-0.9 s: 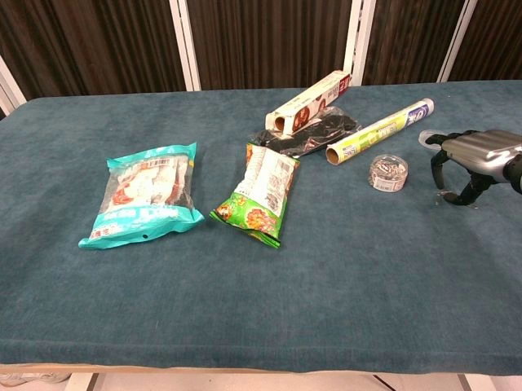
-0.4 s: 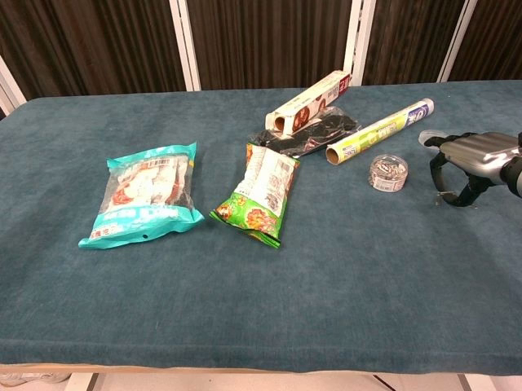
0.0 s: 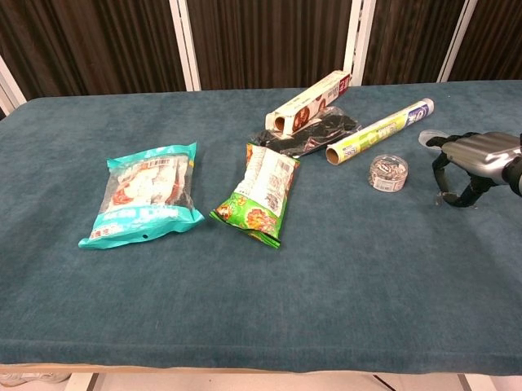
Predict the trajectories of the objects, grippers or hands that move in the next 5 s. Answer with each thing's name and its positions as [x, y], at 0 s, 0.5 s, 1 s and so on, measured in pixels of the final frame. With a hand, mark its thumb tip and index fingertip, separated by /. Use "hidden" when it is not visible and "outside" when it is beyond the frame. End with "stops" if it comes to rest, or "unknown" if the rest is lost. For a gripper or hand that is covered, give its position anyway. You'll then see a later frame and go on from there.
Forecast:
metal paper clip: [445, 194] [448, 193] [447, 193] [439, 180] [402, 167] [390, 167] stops
right robot hand: [445, 197]/[445, 191] [450, 196]/[451, 191] [450, 197]/[450, 192] [440, 183]/[442, 178] [403, 168]/[404, 165] [407, 162]/[405, 156] [474, 175]/[468, 165] [492, 202]/[484, 192] [481, 207]/[474, 197] [473, 208]/[467, 200] [470, 209]/[464, 202]

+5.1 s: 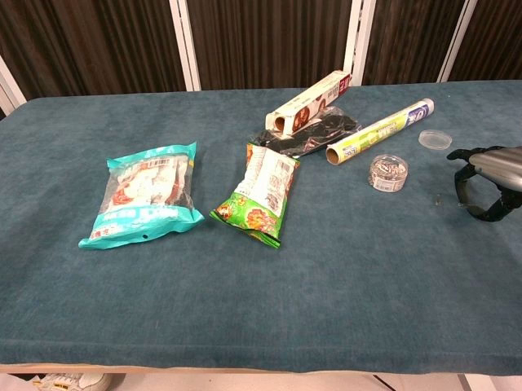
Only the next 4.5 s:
metal paper clip: [467, 205] [467, 206] [467, 207] [467, 207] [465, 208] [460, 189] [424, 155] [399, 157] [394, 166] [393, 167]
right robot hand: [470, 209]/[463, 202] [469, 209]/[463, 203] [468, 210]/[464, 204] [467, 210]/[467, 206] [465, 210]/[466, 205] [460, 191]/[461, 187] [424, 157]/[424, 152] [404, 158]/[401, 150] [405, 163]/[398, 152] outside

